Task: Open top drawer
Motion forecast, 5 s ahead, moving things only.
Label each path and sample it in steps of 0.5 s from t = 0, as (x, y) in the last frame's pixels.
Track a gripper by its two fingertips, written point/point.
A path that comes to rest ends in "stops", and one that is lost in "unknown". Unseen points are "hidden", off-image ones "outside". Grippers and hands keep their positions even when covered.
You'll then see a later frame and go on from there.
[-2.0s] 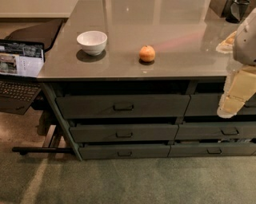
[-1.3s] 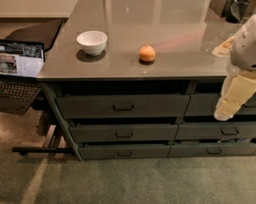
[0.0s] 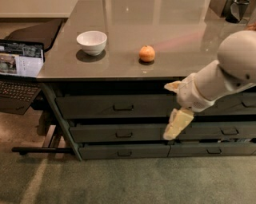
robot gripper: (165, 86)/(168, 138) (159, 90)/(160, 139) (155, 91)/(155, 138) (151, 91)/(149, 134) (149, 89)/(144, 129) (147, 89)/(140, 127) (146, 89)/(136, 125) (142, 90)/(133, 121) (138, 92)/(131, 112) (136, 95)/(133, 106) (134, 102)/(134, 105)

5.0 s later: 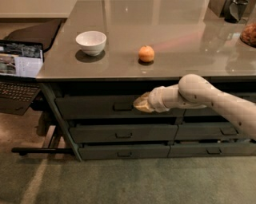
robot gripper: (134, 102)/(134, 105) (139, 101)/(137, 108) (141, 95)/(136, 116) (143, 89)/(136, 118) (146, 83)/(136, 120) (145, 85)/(136, 119) (144, 89)/(135, 117) (143, 90)/(137, 112) (143, 92)/(138, 107) (142, 93)/(140, 104) (142, 94)/(140, 105)

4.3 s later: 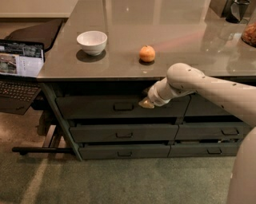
gray drawer with metal handle: (123, 104) (123, 105) (123, 106) (123, 106) (123, 107) (123, 108) (123, 110) (123, 111) (123, 111) stops
robot gripper: (142, 92)/(140, 104) (142, 93)/(140, 105) (142, 94)/(140, 106) (142, 95)/(140, 106) (142, 97)/(140, 108) (142, 99)/(141, 110) (145, 96)/(141, 116) (148, 91)/(141, 122) (149, 92)/(142, 129) (152, 100)/(148, 134) (154, 107)/(151, 131)

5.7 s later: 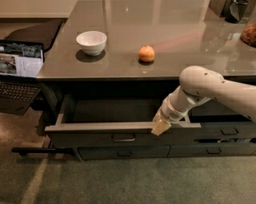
gray drawer with metal handle: (123, 119) (123, 121) (123, 121) (123, 119) (123, 118) (123, 120) (123, 125) (123, 131) stops
robot gripper: (153, 121)/(153, 132) (155, 125)/(155, 136) (155, 124)/(155, 136) (157, 118)/(156, 138) (162, 116)/(161, 152) (167, 119)/(166, 159) (169, 129)/(168, 156) (172, 142)/(171, 160) (173, 138)/(173, 167) (174, 130)/(174, 174) (175, 131)/(175, 175)

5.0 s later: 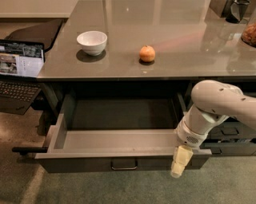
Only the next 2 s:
gray drawer with metal handle: (124, 133) (124, 133) (124, 135) (124, 138) (124, 140)
robot gripper: (175, 131)/(175, 175) (176, 140)/(176, 180) (176, 149)/(176, 178) (177, 154)/(177, 178) (177, 149)/(179, 184)

